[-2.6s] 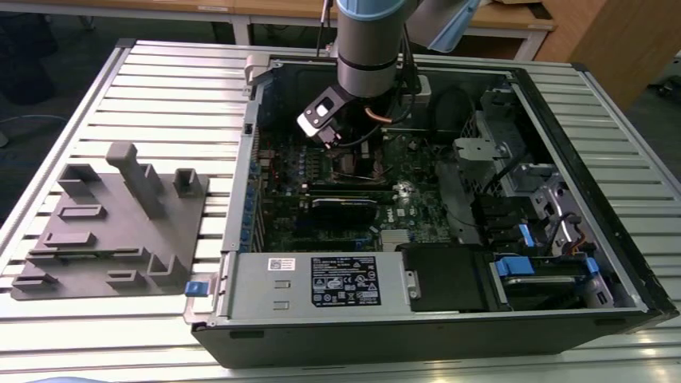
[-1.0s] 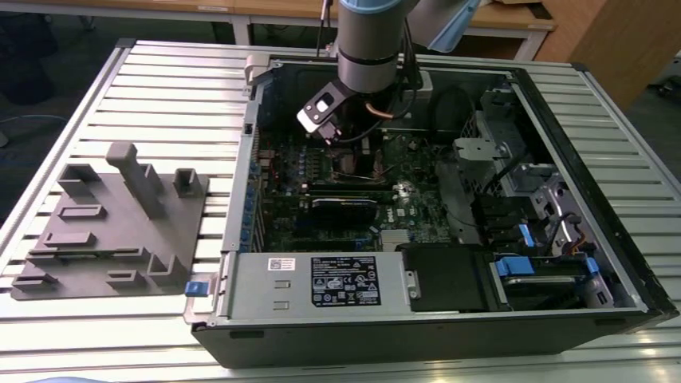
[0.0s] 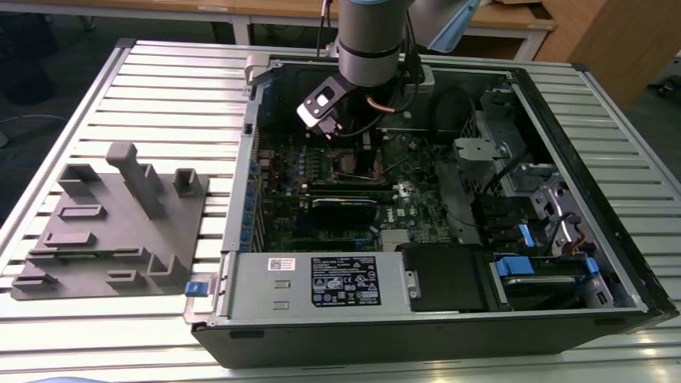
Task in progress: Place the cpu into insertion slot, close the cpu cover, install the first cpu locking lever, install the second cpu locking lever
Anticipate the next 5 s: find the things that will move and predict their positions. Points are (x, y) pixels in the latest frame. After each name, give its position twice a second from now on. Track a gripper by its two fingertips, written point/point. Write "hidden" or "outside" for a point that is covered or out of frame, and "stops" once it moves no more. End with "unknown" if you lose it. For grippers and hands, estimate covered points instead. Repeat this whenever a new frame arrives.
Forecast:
gripper: (361, 172)/(360, 149) (361, 172)/(360, 150) (361, 168)/(360, 156) (360, 163)/(360, 160) (360, 162)/(360, 162) stops

